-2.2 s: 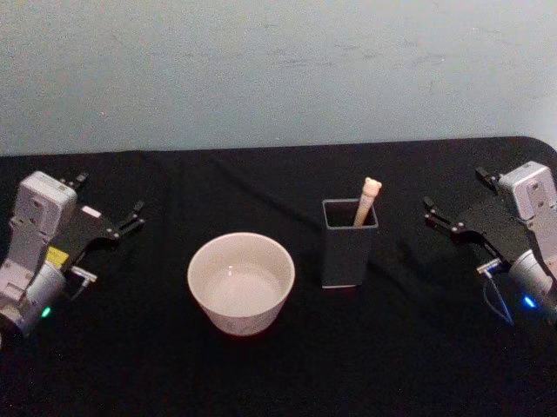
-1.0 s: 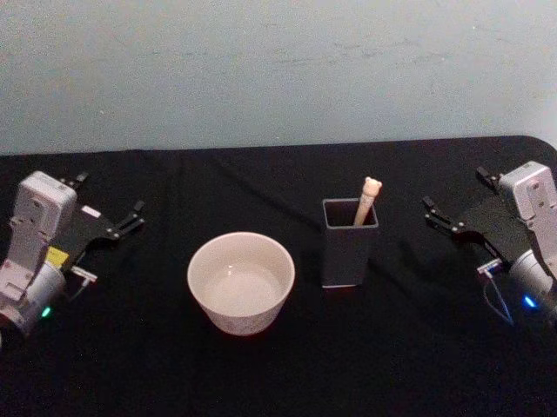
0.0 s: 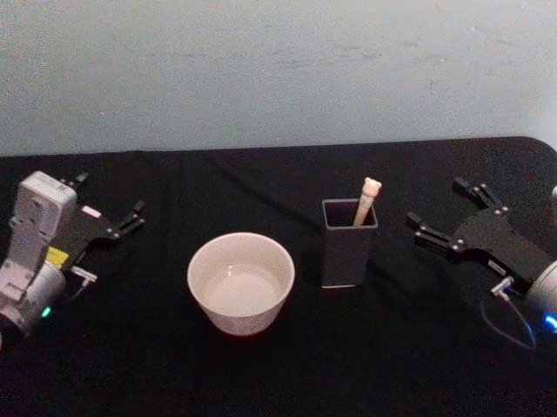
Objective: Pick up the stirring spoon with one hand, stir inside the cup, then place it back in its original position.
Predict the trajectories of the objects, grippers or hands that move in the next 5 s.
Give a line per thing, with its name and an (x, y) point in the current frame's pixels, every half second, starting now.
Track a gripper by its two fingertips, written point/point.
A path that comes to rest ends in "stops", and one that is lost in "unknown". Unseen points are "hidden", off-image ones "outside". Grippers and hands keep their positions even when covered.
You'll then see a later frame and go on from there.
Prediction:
metal spoon with cream bear handle: (355, 231) (355, 231) (355, 231) (355, 231) (355, 231) (355, 231) (356, 231) (356, 229) (358, 211) (361, 169) (351, 135)
robot's right gripper: (412, 217)/(457, 185) (379, 209)/(420, 178) (359, 200)/(398, 172) (352, 198)/(391, 172) (351, 197)/(390, 172) (353, 195)/(387, 173) (363, 189)/(378, 179) (366, 188)/(375, 182) (364, 171)/(373, 165) (390, 111)/(399, 105) (374, 83)/(383, 79)

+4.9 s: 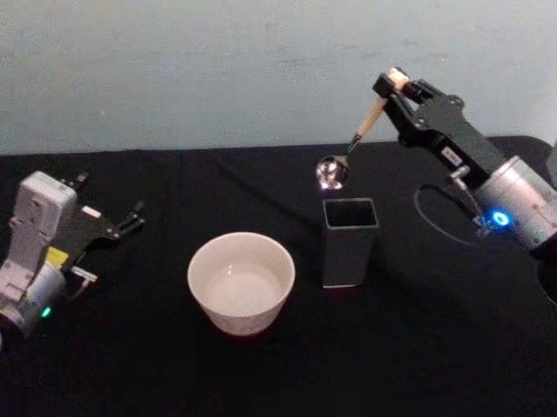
metal spoon with cream bear handle: (361, 129) (311, 159) (277, 214) (255, 245) (236, 259) (243, 252) (261, 240) (258, 266) (238, 274) (237, 259) (241, 267)
robot's right gripper: (382, 82)/(392, 77) (323, 112)/(332, 105) (274, 176)/(282, 166) (240, 231)/(247, 219) (219, 236)/(225, 224) (225, 210)/(232, 199) (255, 203)/(262, 193) (247, 236)/(254, 225) (218, 242)/(225, 231) (221, 213)/(229, 203) (246, 215)/(254, 205)

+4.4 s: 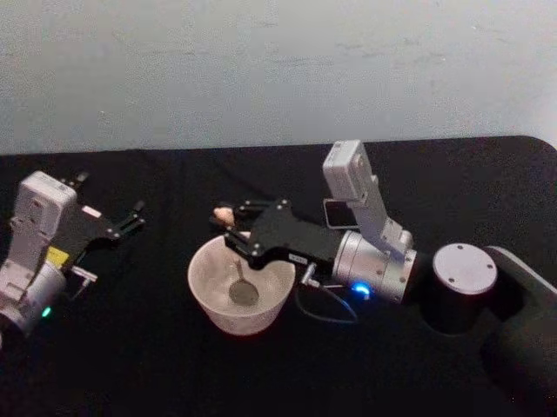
metal spoon with cream bear handle: (236, 257) (240, 265) (244, 273) (229, 265) (230, 240) (249, 232) (239, 245) (228, 258) (231, 262) (244, 259) (256, 257)
robot's right gripper: (216, 220)/(223, 210) (244, 210)/(251, 200) (237, 238)/(244, 227) (208, 232)/(215, 221) (213, 201)/(221, 191) (244, 192)/(252, 183) (238, 219)/(245, 208) (211, 232)/(219, 221) (210, 209)/(218, 199) (236, 196)/(244, 187) (244, 219)/(252, 210)

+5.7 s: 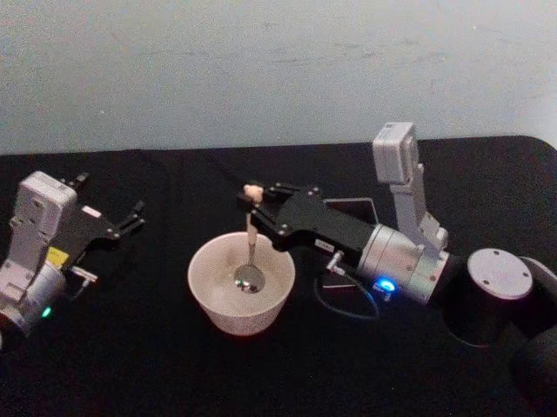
metal spoon with cream bear handle: (251, 239) (279, 197) (316, 159) (343, 152) (350, 172) (357, 192) (356, 213) (352, 226) (352, 230) stops
robot's right gripper: (244, 197)/(252, 189) (281, 148)/(291, 142) (326, 106)/(336, 101) (368, 94)/(378, 89) (376, 113)/(386, 108) (370, 143)/(380, 138) (365, 166)/(375, 162) (359, 184)/(368, 180) (359, 188)/(369, 184) (359, 188)/(369, 183) (348, 191)/(376, 178)

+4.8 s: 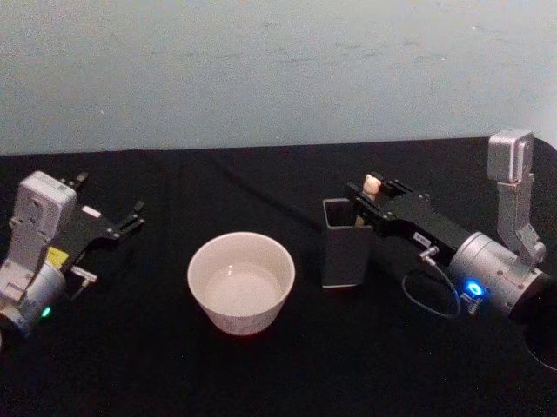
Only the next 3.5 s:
robot's right gripper: (352, 189)/(373, 180) (344, 193)/(382, 176) (352, 174)/(395, 155) (418, 145)/(475, 133) (421, 181)/(475, 171) stops

